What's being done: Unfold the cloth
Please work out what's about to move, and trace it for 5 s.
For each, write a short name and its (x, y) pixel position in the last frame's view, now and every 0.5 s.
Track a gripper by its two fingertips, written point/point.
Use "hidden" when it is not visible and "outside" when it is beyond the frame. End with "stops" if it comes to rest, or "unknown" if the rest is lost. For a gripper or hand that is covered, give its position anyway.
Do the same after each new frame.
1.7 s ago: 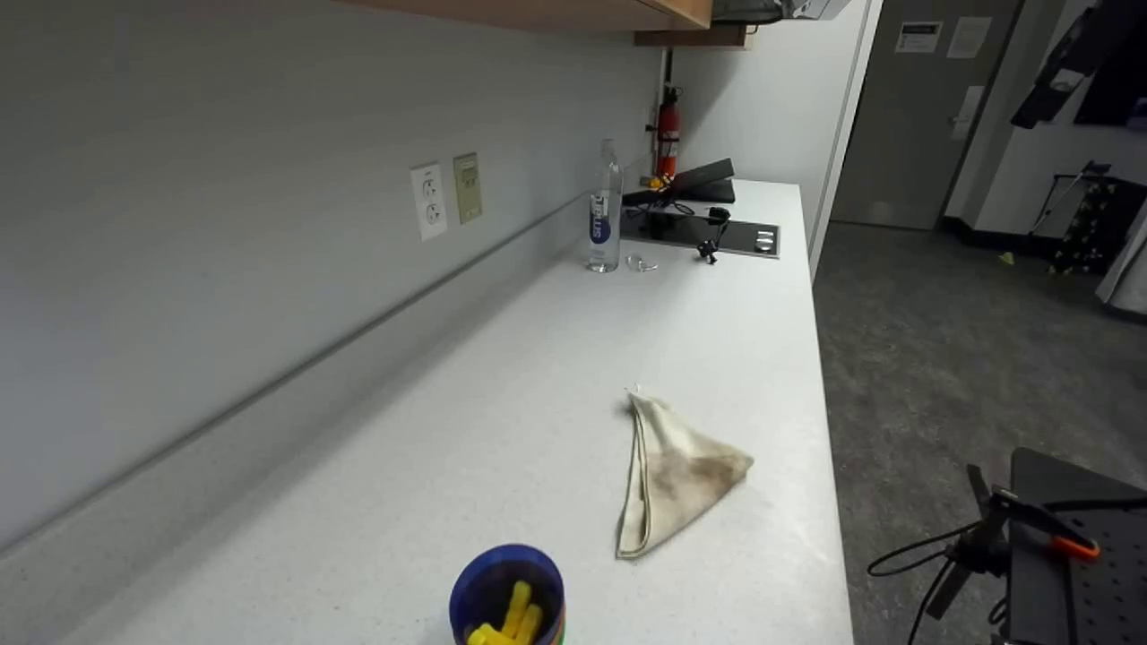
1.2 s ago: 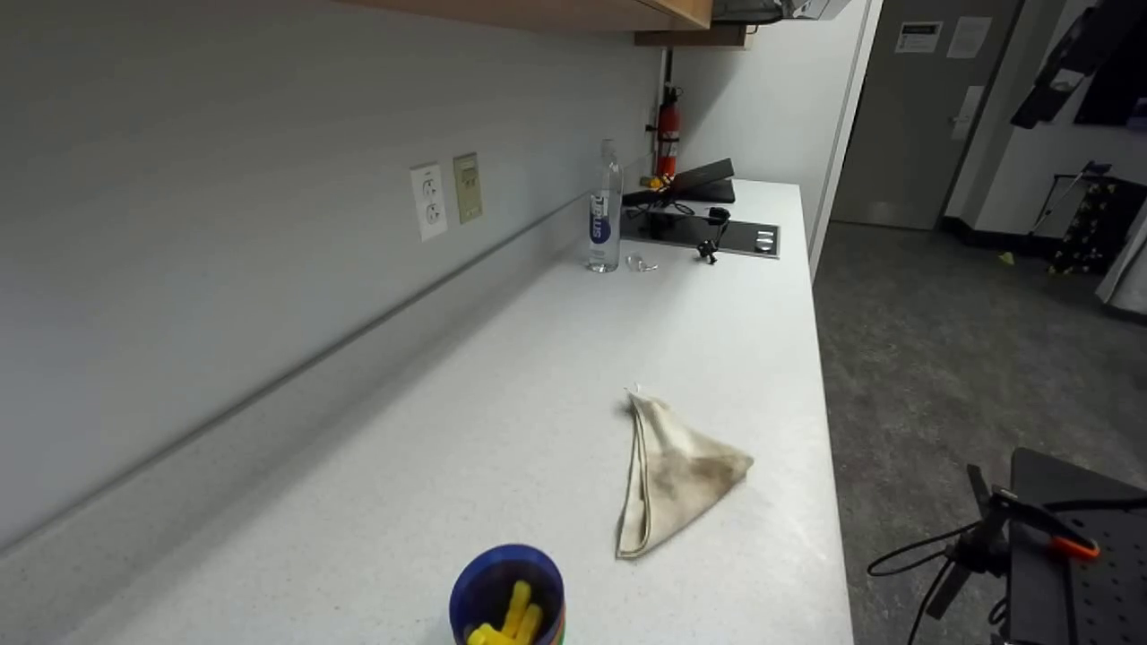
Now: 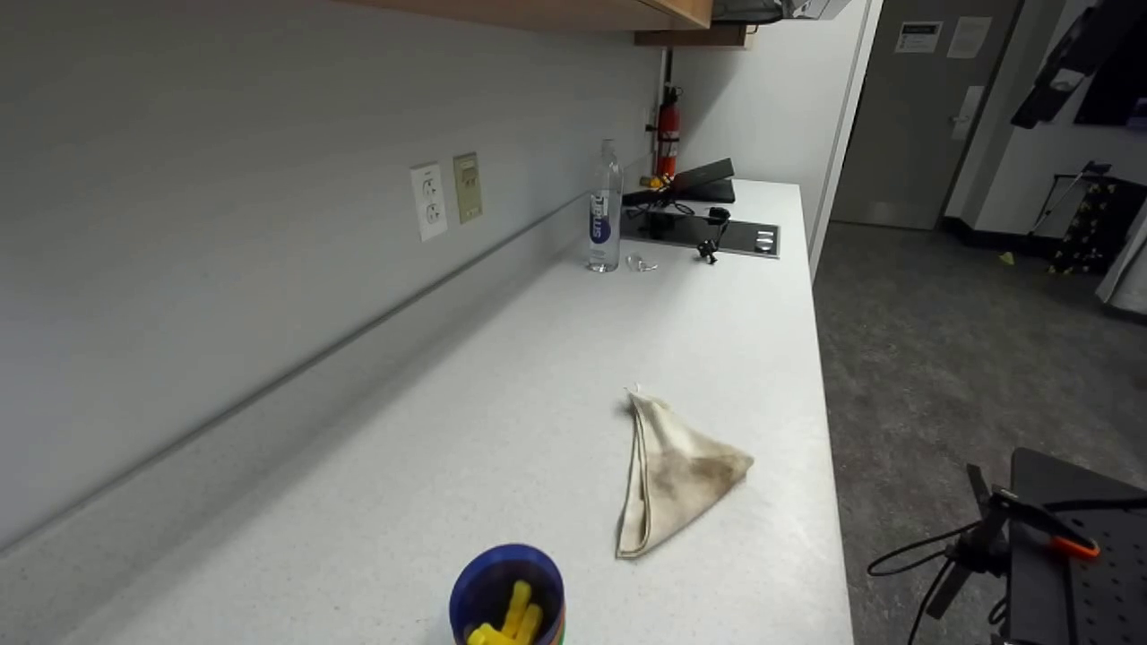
gripper: (1023, 124)/(1036, 118) (1022, 125)/(1035, 120) (982, 119)/(991, 116) (900, 128)/(898, 132) (902, 135)/(901, 140) (864, 191)/(865, 207) (822, 241)/(827, 266) (820, 239)/(823, 263) (809, 245)/(812, 269) (748, 253)/(742, 276) (740, 253)/(733, 276)

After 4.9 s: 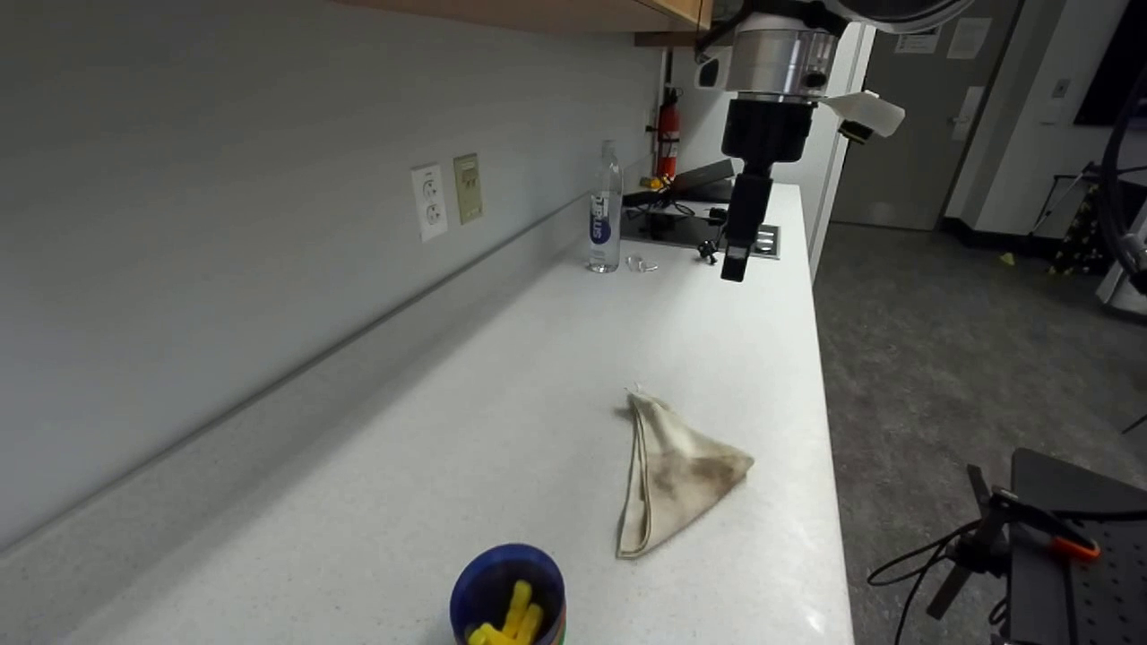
gripper: (740, 253)/(733, 276) (739, 256)/(732, 280) (713, 288)/(705, 317) (687, 321)/(677, 355) (687, 331)/(677, 365) (684, 363)/(669, 399) (663, 382)/(641, 414) (656, 388)/(628, 413) (649, 401)/(619, 425) (645, 412)/(622, 431) (633, 417)/(626, 423)

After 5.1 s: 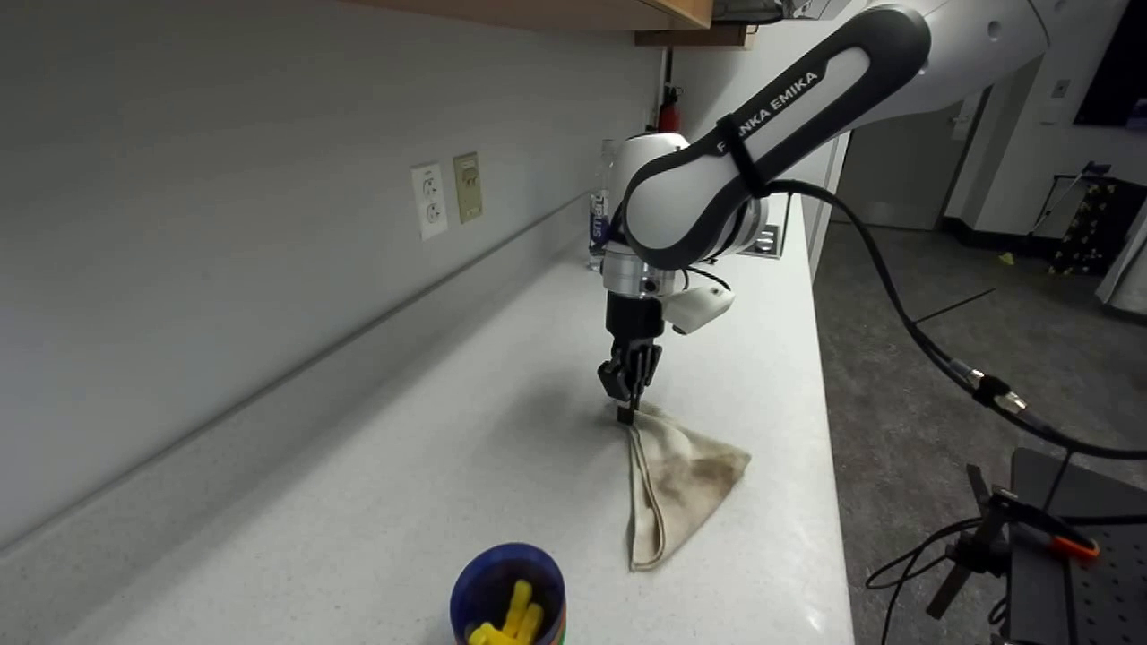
stained beige cloth: (674, 478) (675, 477) (675, 475) (680, 476) (704, 486) (720, 495) (726, 501) stops
gripper: (631, 418)/(627, 421) (631, 417)/(630, 418) (665, 413)/(665, 414) (724, 429)/(724, 430) (796, 472)/(796, 473) (836, 490)/(836, 491) (873, 490)/(875, 509) (877, 450)/(884, 497) (823, 417)/(824, 464) (759, 421)/(763, 472) (716, 450)/(715, 471)

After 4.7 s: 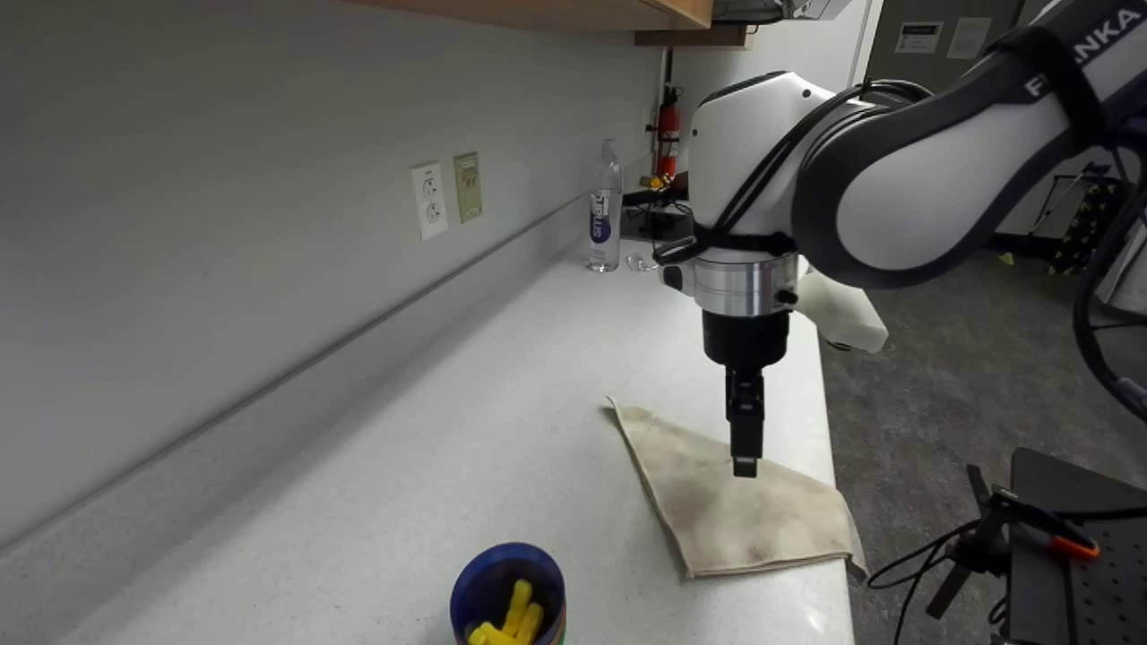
stained beige cloth: (731, 505) (727, 500) (723, 494) (712, 487) (686, 476) (661, 464) (652, 460) stops
gripper: (743, 428)/(746, 471) (706, 460)/(705, 470) (696, 465)/(696, 466) (669, 451)/(669, 452) (623, 432)/(622, 432) (624, 431)/(624, 431) (637, 418)/(637, 419) (655, 457)/(655, 458) (671, 443)/(668, 462) (653, 423)/(643, 477) (649, 431)/(635, 492)

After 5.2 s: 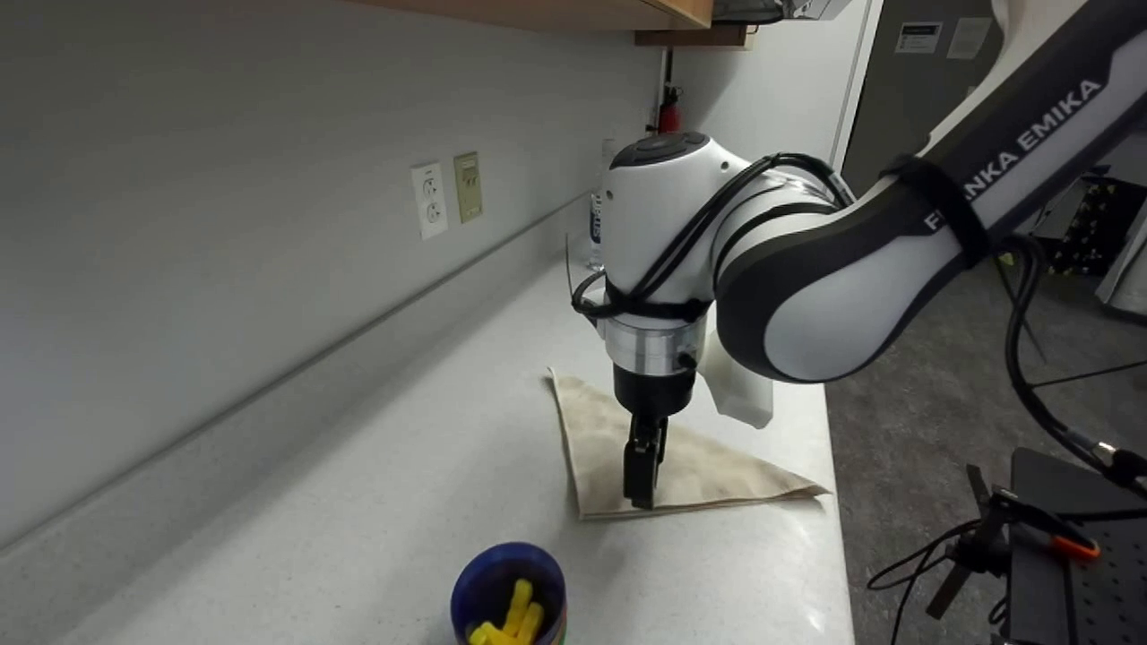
stained beige cloth: (652, 460) (652, 460) (652, 460) (652, 460) (652, 460) (652, 460) (652, 460) (661, 454) (675, 444) (692, 441) (694, 443)
gripper: (655, 439)/(642, 500) (670, 451)/(661, 515) (676, 442)/(667, 509) (678, 433)/(667, 499) (675, 430)/(662, 493) (668, 445)/(662, 471) (668, 444)/(668, 445) (692, 401)/(691, 403) (726, 379)/(725, 380) (763, 387)/(758, 392) (785, 368)/(758, 395)

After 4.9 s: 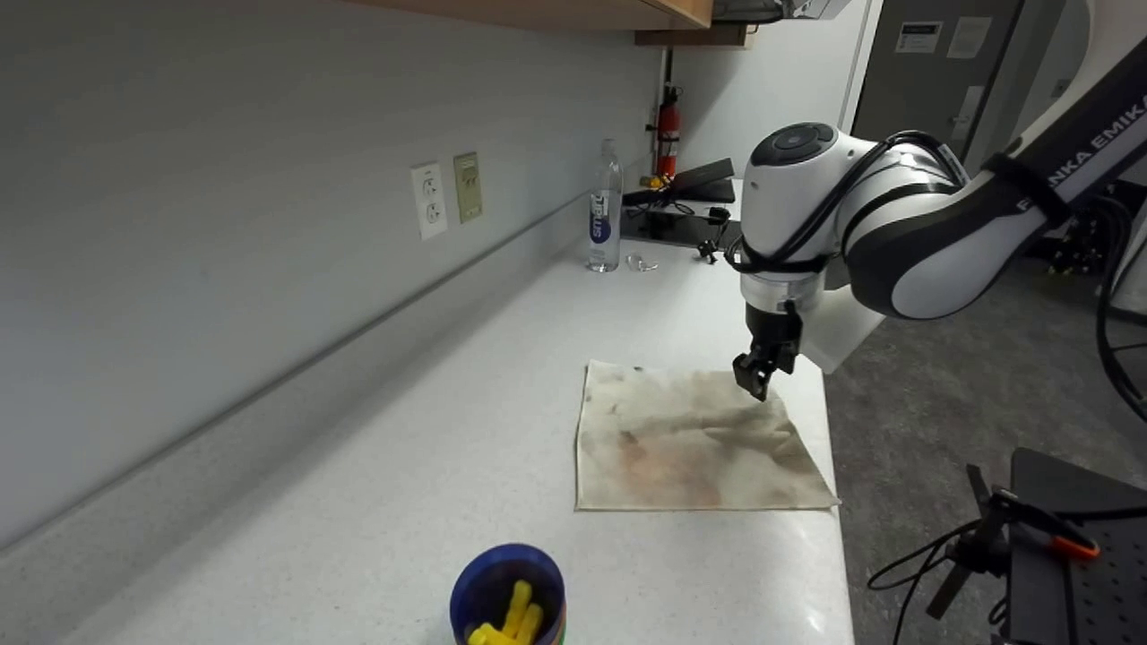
gripper: (783, 370)/(759, 394) (783, 363)/(747, 399) (782, 393)/(763, 436) (777, 420)/(772, 441) (780, 456)/(780, 457) (787, 478)/(787, 478) (776, 513)/(776, 513) (769, 522)/(769, 523) (783, 511)/(783, 511) (792, 512)/(792, 512) (803, 520)/(803, 521)

